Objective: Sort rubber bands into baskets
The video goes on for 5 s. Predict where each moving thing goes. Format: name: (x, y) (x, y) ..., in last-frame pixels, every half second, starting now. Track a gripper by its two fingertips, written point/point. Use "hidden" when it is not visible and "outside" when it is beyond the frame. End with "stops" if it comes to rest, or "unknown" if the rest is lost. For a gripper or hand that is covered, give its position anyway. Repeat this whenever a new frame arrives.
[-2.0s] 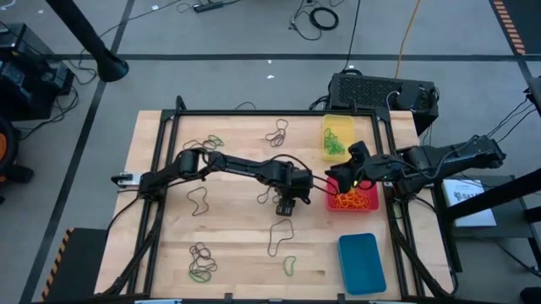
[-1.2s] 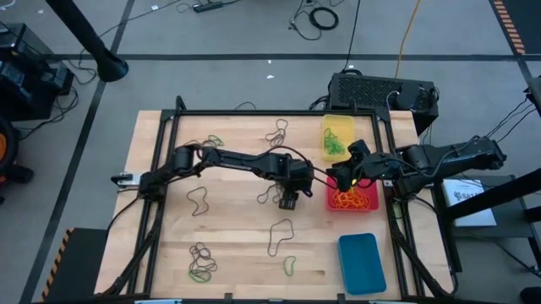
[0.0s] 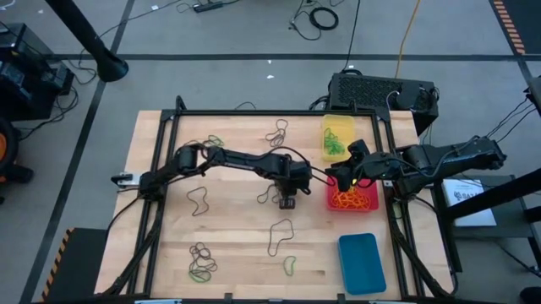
robot's left gripper: (293, 191)/(293, 191) (304, 173)/(304, 173) (324, 153)/(324, 153) (333, 131)/(333, 131) (336, 125)/(336, 125) (334, 127)/(337, 129) (337, 137)/(339, 137) (310, 165)/(311, 168) (260, 156)/(261, 162) (259, 193)/(259, 201) (283, 236)/(283, 244)
robot's right gripper: (325, 170)/(330, 166) (325, 171)/(330, 167) (325, 172)/(330, 169) (325, 168)/(330, 164) (326, 166)/(331, 161) (327, 165)/(332, 160) (334, 159)/(338, 155) (328, 163)/(331, 159) (308, 179)/(309, 174) (296, 224)/(297, 219) (316, 256)/(316, 248)

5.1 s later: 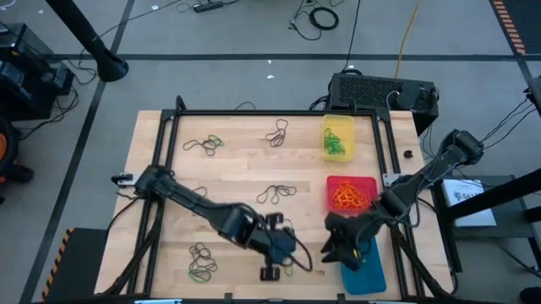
green rubber band: (290, 266) hidden hidden hidden hidden hidden hidden hidden hidden (336, 129) (336, 134)
robot's left gripper: (289, 248)/(289, 255) (288, 264)/(289, 271) (290, 266)/(291, 273) (291, 262)/(291, 269) (290, 254)/(290, 261) (291, 253)/(291, 259) (292, 256)/(292, 260) (294, 248)/(294, 248) (324, 208)/(324, 208) (337, 131)/(337, 131) (331, 120)/(331, 120)
robot's right gripper: (322, 261)/(321, 253) (335, 274)/(333, 264) (335, 273)/(333, 263) (333, 270)/(331, 260) (330, 263)/(329, 254) (329, 260)/(328, 250) (330, 258)/(330, 249) (330, 258)/(330, 248) (346, 243)/(347, 234) (351, 201)/(354, 193) (353, 157)/(358, 152)

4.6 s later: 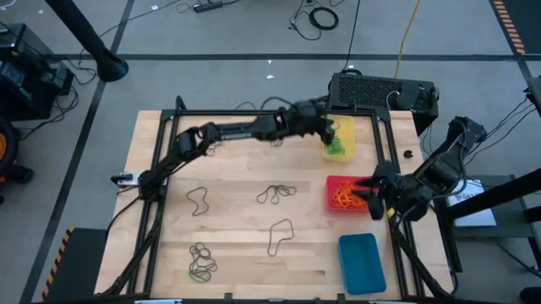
green rubber band: (336, 129) (336, 135) (336, 140) (336, 143) (335, 145) (335, 146) hidden hidden hidden hidden (335, 146)
robot's left gripper: (333, 121)/(333, 121) (334, 124)/(334, 124) (334, 130)/(334, 130) (334, 132)/(335, 133) (328, 129)/(332, 129) (274, 127)/(277, 130) (221, 129)/(223, 134) (210, 134)/(212, 139) (205, 136)/(208, 140) (207, 139)/(209, 141) (217, 133)/(217, 133)
robot's right gripper: (351, 192)/(354, 184) (354, 152)/(360, 147) (369, 137)/(377, 135) (363, 145)/(371, 140) (359, 150)/(366, 144) (344, 146)/(350, 140) (315, 149)/(322, 145) (295, 160)/(302, 157) (295, 160)/(301, 157) (294, 166)/(300, 163) (294, 175)/(299, 170)

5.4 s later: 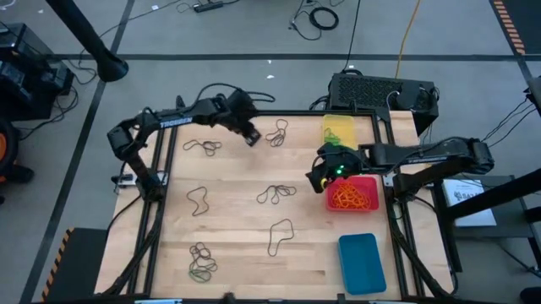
green rubber band: hidden (312, 141) (334, 140) (337, 138) (336, 142) stops
robot's left gripper: (255, 132)/(255, 132) (307, 140)/(307, 140) (332, 135)/(332, 135) (331, 132)/(333, 133) (329, 135)/(332, 138) (324, 150)/(326, 153) (274, 164)/(275, 170) (251, 197)/(252, 205) (208, 228)/(208, 236) (187, 268)/(186, 277) (192, 272)/(190, 280)
robot's right gripper: (305, 175)/(310, 170) (337, 160)/(345, 157) (347, 162)/(355, 158) (348, 162)/(355, 157) (347, 162)/(355, 158) (338, 161)/(345, 156) (331, 163)/(337, 157) (306, 180)/(309, 171) (290, 201)/(291, 193) (268, 234)/(269, 225) (256, 245)/(258, 235)

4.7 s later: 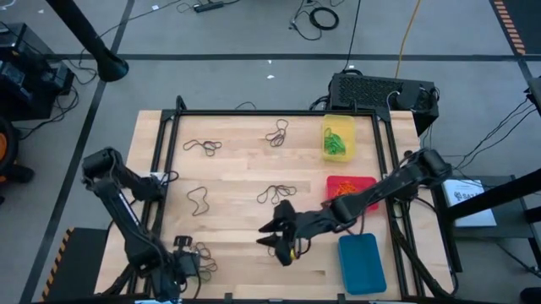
black rubber band: (203, 269) (203, 269) (203, 269) (203, 269) hidden hidden hidden (217, 247) stops
robot's left gripper: (191, 267)/(190, 276) (192, 271)/(191, 279) (191, 270)/(191, 278) (191, 269)/(191, 272) (194, 262)/(194, 262) (200, 246)/(200, 246) (198, 241)/(197, 245) (203, 237)/(201, 245) (209, 243)/(207, 250) (209, 244)/(206, 251) (208, 248)/(208, 249)
robot's right gripper: (257, 241)/(259, 231) (257, 245)/(258, 235) (261, 244)/(263, 234) (260, 241)/(262, 231) (262, 239)/(264, 229) (272, 234)/(274, 224) (274, 239)/(276, 229) stops

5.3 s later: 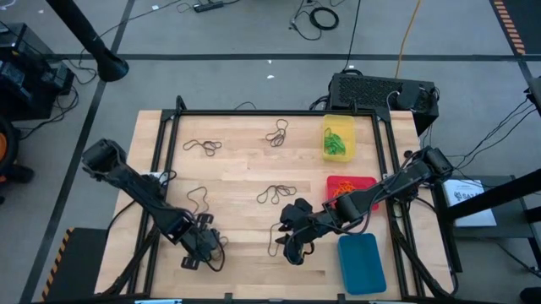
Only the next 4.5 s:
green rubber band: hidden hidden (300, 164) (311, 156) (325, 147) (334, 142) stops
robot's left gripper: (209, 247)/(209, 248) (236, 240)/(236, 240) (288, 166)/(288, 166) (332, 133)/(332, 133) (331, 128)/(331, 128) (328, 129)/(331, 130) (269, 132)/(272, 138) (246, 151)/(247, 157) (247, 176)/(249, 181) (247, 177)/(249, 182)
robot's right gripper: (276, 241)/(279, 231) (284, 229)/(288, 220) (319, 194)/(325, 185) (352, 154)/(358, 145) (341, 162)/(345, 154) (332, 158)/(336, 151) (302, 176)/(305, 169) (278, 181)/(281, 173) (279, 187)/(281, 179) (280, 187)/(283, 180)

